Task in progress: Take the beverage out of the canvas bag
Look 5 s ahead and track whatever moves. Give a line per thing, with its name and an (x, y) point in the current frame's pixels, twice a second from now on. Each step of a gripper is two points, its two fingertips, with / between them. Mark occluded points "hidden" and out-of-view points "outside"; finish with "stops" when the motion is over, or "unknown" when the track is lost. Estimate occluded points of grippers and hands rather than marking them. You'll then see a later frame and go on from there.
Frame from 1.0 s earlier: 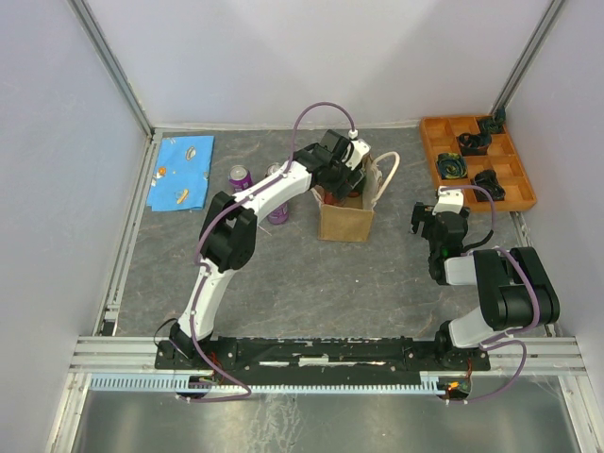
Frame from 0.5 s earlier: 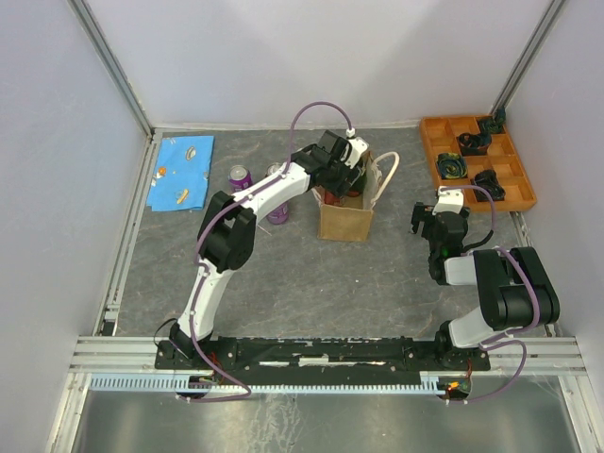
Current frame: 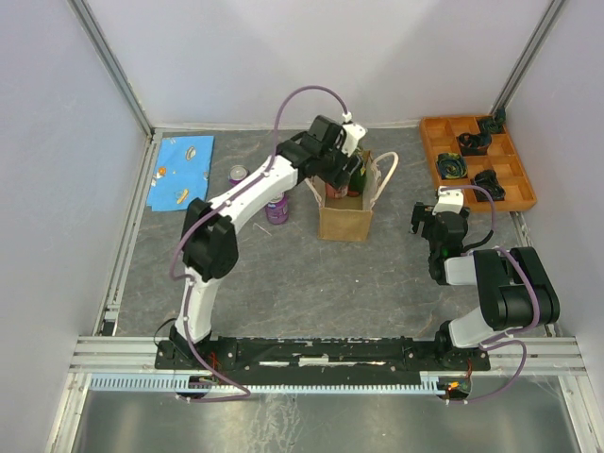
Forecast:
red soda can: (336, 185) hidden (228, 158) (239, 195) (243, 205) stops
robot's left gripper: (330, 168)/(347, 182) (301, 121)/(325, 136) (210, 156)/(238, 162) (224, 190)/(249, 192) (230, 200)/(253, 203) (233, 202)/(256, 205) (229, 180)/(260, 181) (292, 121)/(316, 129) (348, 144)/(355, 149) (360, 147)/(371, 158) (361, 142)/(373, 153)

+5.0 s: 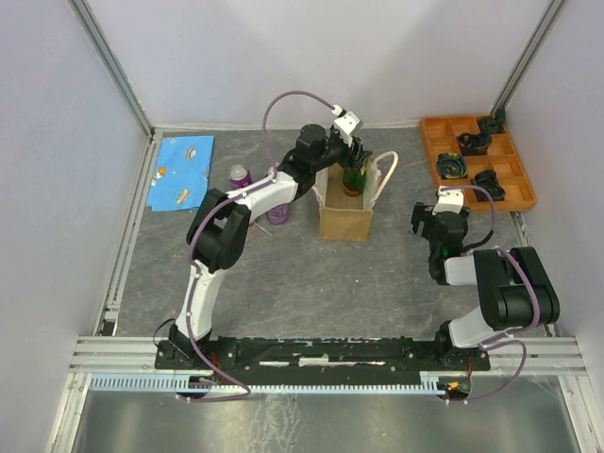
green glass bottle: (355, 174) (355, 173) (357, 171) (344, 159) (325, 145) (285, 190) (253, 226) (261, 225) (260, 231) stops
robot's left gripper: (362, 142)/(373, 153) (364, 143)/(371, 150) (366, 142)/(373, 148) (378, 115)/(385, 121) (336, 97)/(347, 104) (262, 156)/(274, 161) (250, 189)/(262, 192) (259, 194)/(270, 198) (255, 200)/(266, 203) (251, 197)/(266, 201) (236, 183)/(270, 186)

